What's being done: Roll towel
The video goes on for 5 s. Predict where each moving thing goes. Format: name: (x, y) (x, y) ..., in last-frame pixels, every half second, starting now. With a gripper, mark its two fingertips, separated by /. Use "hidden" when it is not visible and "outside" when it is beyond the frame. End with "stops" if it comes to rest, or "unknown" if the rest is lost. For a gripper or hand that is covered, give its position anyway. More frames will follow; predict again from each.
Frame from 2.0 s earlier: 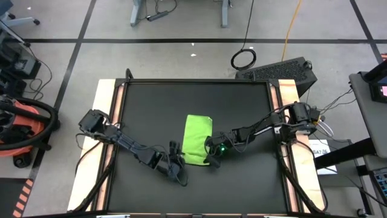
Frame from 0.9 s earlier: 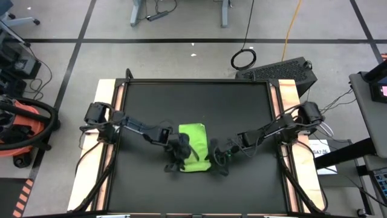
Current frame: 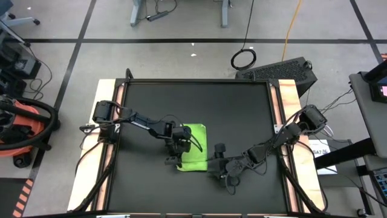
right gripper: (206, 160)/(206, 171) (203, 163)/(205, 173) (204, 165)/(204, 172) (203, 166)/(203, 169) (203, 168)/(204, 170) (202, 167)/(203, 168) (201, 166)/(203, 168) (200, 166)/(202, 168) (204, 167)/(209, 176) (203, 165)/(206, 173) (202, 163)/(204, 170)

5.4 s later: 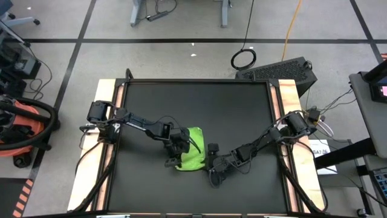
lime green towel: (190, 150) (190, 152) (191, 151) (190, 150) (191, 152) (192, 156) (193, 157) (193, 156) (193, 157) (193, 159) (192, 161)
right gripper: (201, 162)/(202, 168) (201, 167)/(202, 170) (200, 166)/(201, 168) (198, 163)/(200, 164) (199, 162)/(202, 166) (202, 162)/(207, 172) (205, 161)/(209, 173) (205, 162)/(208, 173) (203, 165)/(205, 172) (203, 169)/(204, 172) (202, 171)/(204, 172)

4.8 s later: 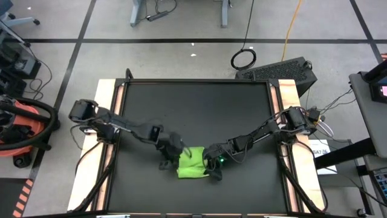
left gripper: (178, 168)/(174, 170) (178, 162)/(174, 172) (180, 163)/(176, 172) (182, 166)/(180, 171) (185, 169)/(183, 172) (186, 169)/(185, 172) (188, 167)/(186, 169) (188, 167)/(186, 169) (187, 167)/(184, 169) (185, 166)/(179, 168) (184, 164)/(180, 170)
right gripper: (203, 173)/(205, 174) (201, 168)/(203, 170) (200, 166)/(202, 168) (201, 168)/(203, 169) (206, 168)/(208, 173) (212, 164)/(213, 175) (212, 164)/(214, 176) (210, 167)/(211, 176) (208, 171)/(209, 174) (206, 174)/(207, 176) (205, 170)/(207, 172)

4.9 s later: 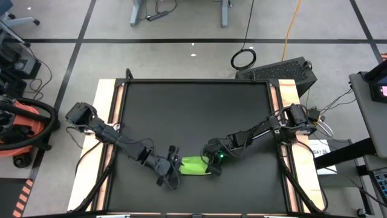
lime green towel: (195, 166) (194, 161) (194, 160) (195, 161) (198, 159) stops
left gripper: (184, 165)/(180, 170) (183, 162)/(180, 167) (183, 160)/(181, 164) (184, 164)/(183, 167) (186, 163)/(184, 165) (186, 159)/(184, 161) (186, 159)/(184, 161) (186, 160)/(184, 162) (187, 154)/(180, 157) (180, 130)/(179, 137) (172, 123)/(173, 129)
right gripper: (206, 171)/(207, 173) (204, 167)/(206, 168) (204, 167)/(206, 168) (205, 168)/(207, 170) (207, 159)/(210, 167) (211, 157)/(211, 166) (209, 157)/(209, 166) (209, 158)/(209, 166) (210, 154)/(213, 164) (232, 131)/(232, 141) (240, 125)/(239, 134)

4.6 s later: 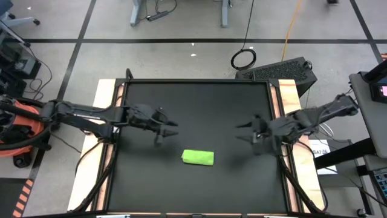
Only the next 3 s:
left gripper: (178, 125)/(178, 133) (171, 122)/(171, 128) (163, 119)/(164, 124) stops
right gripper: (236, 127)/(236, 137) (241, 125)/(240, 133) (245, 123)/(244, 129) stops

